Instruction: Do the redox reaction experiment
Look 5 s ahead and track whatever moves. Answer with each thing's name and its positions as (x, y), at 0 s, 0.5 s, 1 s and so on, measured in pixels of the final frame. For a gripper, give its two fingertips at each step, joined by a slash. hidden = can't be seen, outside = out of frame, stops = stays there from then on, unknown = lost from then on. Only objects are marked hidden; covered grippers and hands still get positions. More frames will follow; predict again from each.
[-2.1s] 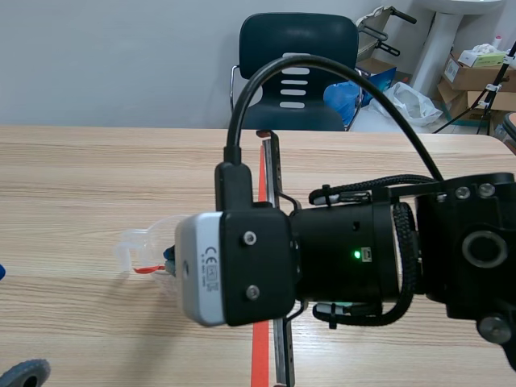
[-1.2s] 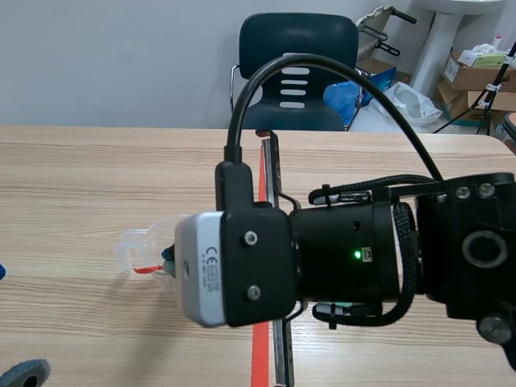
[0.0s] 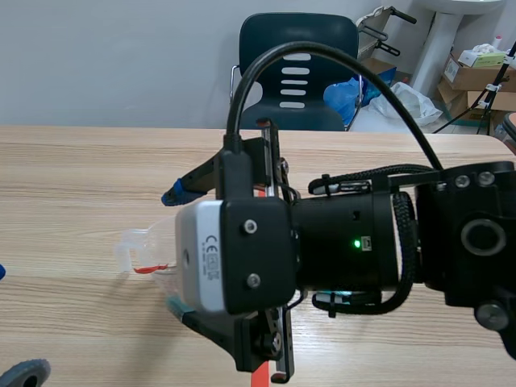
metal plate with red tab: (169, 273) hidden hidden hidden hidden (164, 261) (167, 248) (172, 225) (170, 212) (175, 191) (166, 168)
robot's right gripper: (174, 294)/(173, 202) (174, 275)/(177, 197) (156, 299)/(157, 224) (151, 278)/(151, 236) (154, 263)/(154, 260) (150, 261)/(150, 259) (157, 222)/(157, 220) (173, 188)/(174, 186) (176, 169)/(177, 168) (189, 147)/(190, 146) (185, 110)/(187, 109)

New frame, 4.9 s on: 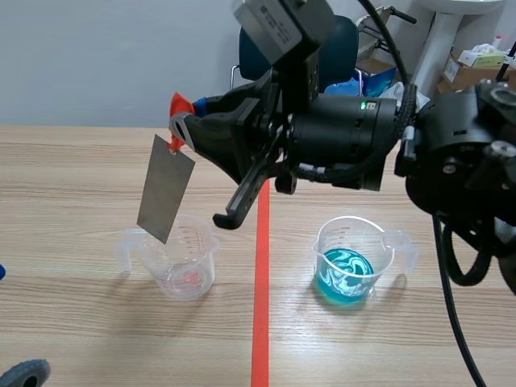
metal plate with red tab: (168, 173) (161, 149) (170, 121) (170, 119) (170, 121) (172, 121) (172, 121) (171, 122) (172, 123) (174, 125) (215, 116)
robot's right gripper: (184, 121)/(185, 119) (176, 83)/(177, 82) (182, 52)/(184, 51) (181, 48)/(183, 47) (185, 48)/(186, 48) (185, 48)/(186, 48) (185, 48)/(186, 48) (185, 48)/(186, 48) (185, 48)/(186, 48) (185, 49)/(186, 48) (240, 57)/(241, 56)

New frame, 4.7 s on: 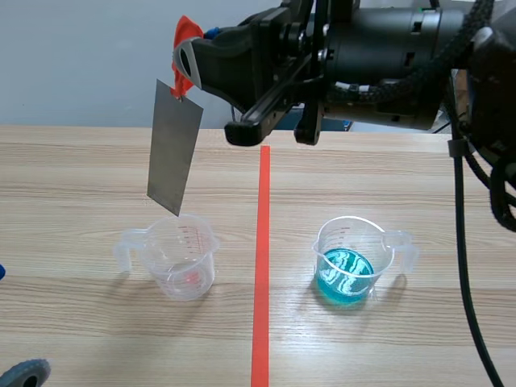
metal plate with red tab: (175, 126) (241, 110) (308, 94) (314, 131) (331, 147) (357, 150) (381, 140) (389, 139) (392, 143) stops
robot's right gripper: (189, 55)/(191, 54) (277, 37)/(279, 36) (336, 24)/(337, 23) (345, 62)/(346, 61) (364, 77)/(364, 75) (385, 76)/(386, 74) (404, 71)/(404, 69) (411, 71)/(412, 69) stops

